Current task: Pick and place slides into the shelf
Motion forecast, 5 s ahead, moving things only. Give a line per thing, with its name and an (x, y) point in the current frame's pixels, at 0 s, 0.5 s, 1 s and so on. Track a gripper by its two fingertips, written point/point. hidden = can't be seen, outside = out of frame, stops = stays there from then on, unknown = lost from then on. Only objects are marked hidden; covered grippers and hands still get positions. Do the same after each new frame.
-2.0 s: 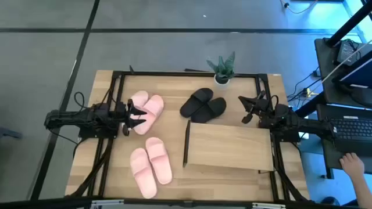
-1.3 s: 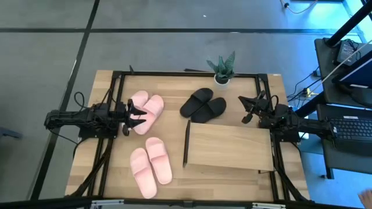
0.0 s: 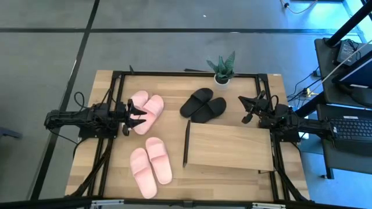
robot's left gripper: (147, 114)/(147, 121) (147, 114)/(147, 121) (147, 114)/(147, 121) (147, 111)/(147, 117) (146, 106)/(147, 111) (149, 102)/(150, 108) (174, 96)/(175, 100) (192, 91)/(192, 95) (192, 87)/(193, 96) (193, 92)/(192, 100) (196, 92)/(195, 101)

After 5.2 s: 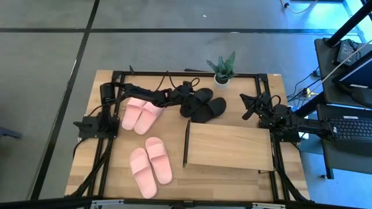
black slide sandal: (196, 102) (196, 102) (192, 93) (188, 84) (192, 88) (203, 101) (213, 121) (210, 132) (207, 135) stops
robot's left gripper: (198, 92)/(197, 100) (197, 92)/(196, 97) (196, 94)/(196, 94) (184, 72)/(184, 72) (181, 78)/(181, 78) (199, 90)/(199, 90) (210, 109)/(210, 109) (203, 119)/(203, 119) stops

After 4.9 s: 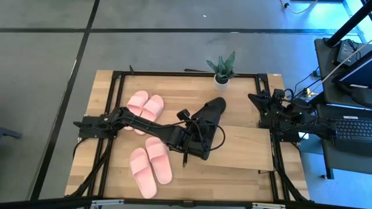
robot's left gripper: (202, 118)/(202, 118) (202, 118)/(202, 118) (202, 118)/(202, 118) (202, 118)/(202, 118) (202, 117)/(202, 117) (202, 114)/(202, 114) (202, 113)/(202, 113) (202, 115)/(203, 118) (200, 121)/(203, 128) (192, 106)/(195, 113) (197, 90)/(200, 98)
robot's right gripper: (249, 96)/(248, 94) (241, 112)/(238, 110) (230, 111)/(230, 110) (225, 107)/(226, 105) (219, 103)/(220, 103) (216, 106)/(216, 105) (214, 105)/(215, 105) (214, 105)/(214, 105) (214, 105)/(214, 105) (211, 108)/(210, 107) (206, 112)/(205, 112)

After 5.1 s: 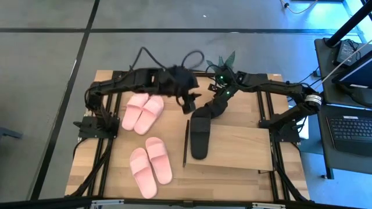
robot's left gripper: (200, 88)/(202, 96) (195, 86)/(196, 92) (188, 87)/(190, 93) stops
robot's right gripper: (206, 113)/(206, 113) (206, 114)/(206, 114) (205, 119)/(205, 118) (203, 116)/(203, 116) (204, 120)/(205, 119) (204, 120)/(205, 119) (205, 121)/(206, 118) (206, 119)/(207, 115) (209, 103)/(212, 98) (205, 110)/(207, 105) (203, 114)/(205, 108)

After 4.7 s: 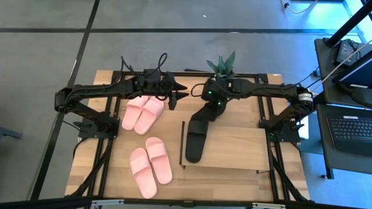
robot's left gripper: (188, 89)/(189, 94) (188, 88)/(189, 94) (188, 88)/(189, 94) (188, 89)/(189, 94) (183, 92)/(184, 97) (188, 86)/(188, 90) (198, 86)/(197, 91) (207, 100)/(205, 106) (210, 100)/(208, 106) (210, 102)/(208, 107) (211, 103)/(210, 105)
robot's right gripper: (204, 111)/(207, 106) (202, 116)/(204, 110) (199, 118)/(201, 113) (206, 104)/(209, 99) (228, 93)/(232, 89) (224, 90)/(228, 88) (228, 85)/(233, 82) (230, 84)/(235, 81) stops

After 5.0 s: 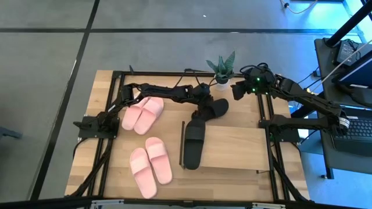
black slide sandal: (210, 110) (207, 108) (201, 95) (195, 89) (203, 104) (217, 121) (224, 127) (223, 122) (222, 116) stops
robot's left gripper: (211, 103)/(210, 105) (210, 101)/(210, 102) (206, 86)/(206, 86) (198, 78)/(198, 78) (204, 94)/(204, 94) (215, 110)/(215, 110) (219, 118)/(219, 118) (217, 112)/(217, 112) (218, 104)/(218, 104) stops
robot's right gripper: (231, 85)/(236, 83) (232, 87)/(237, 84) (232, 87)/(237, 84) (232, 86)/(236, 84) (232, 86)/(236, 84) (233, 88)/(237, 85) (238, 93)/(242, 89) (242, 80)/(246, 76) (251, 86)/(255, 83) (244, 92)/(248, 88) (243, 91)/(250, 85)

